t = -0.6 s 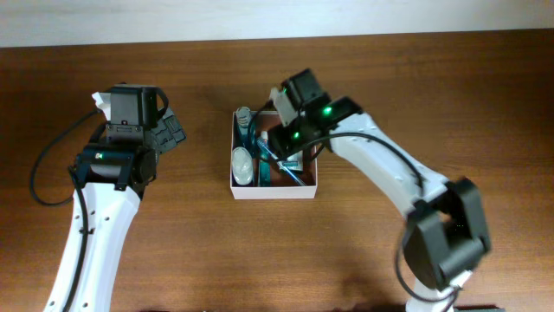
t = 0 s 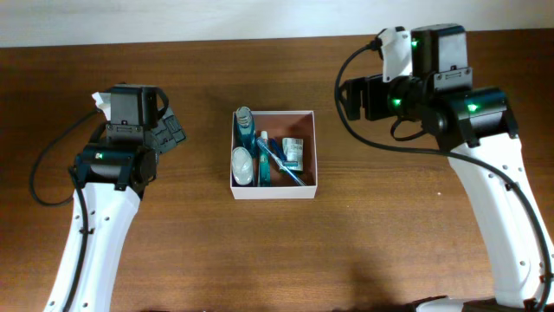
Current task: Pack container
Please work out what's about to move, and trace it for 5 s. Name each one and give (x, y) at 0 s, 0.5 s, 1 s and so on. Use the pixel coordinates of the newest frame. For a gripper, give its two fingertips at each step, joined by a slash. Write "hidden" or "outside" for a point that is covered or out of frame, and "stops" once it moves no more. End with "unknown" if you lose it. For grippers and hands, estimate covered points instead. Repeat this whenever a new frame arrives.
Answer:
robot's left gripper: (122, 146)/(165, 123) (122, 146)/(165, 123) (122, 146)/(165, 123) (122, 146)/(165, 123) (122, 146)/(165, 123) (122, 146)/(165, 123) (122, 146)/(165, 123) (122, 146)/(165, 123) (122, 146)/(165, 123) (125, 153)/(168, 131) (140, 200)/(177, 178)
robot's right gripper: (339, 93)/(382, 84) (344, 91)/(388, 82) (343, 73)/(389, 52) (379, 144)/(435, 121) (382, 181)/(434, 165) (384, 187)/(433, 176) (378, 196)/(423, 184) stops

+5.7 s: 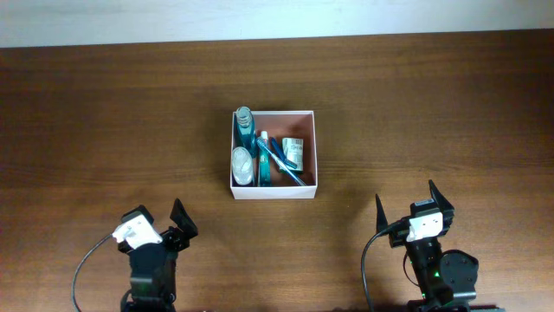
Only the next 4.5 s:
robot's left gripper: (140, 220)/(177, 202) (132, 204)/(178, 197) (119, 204)/(168, 196) stops

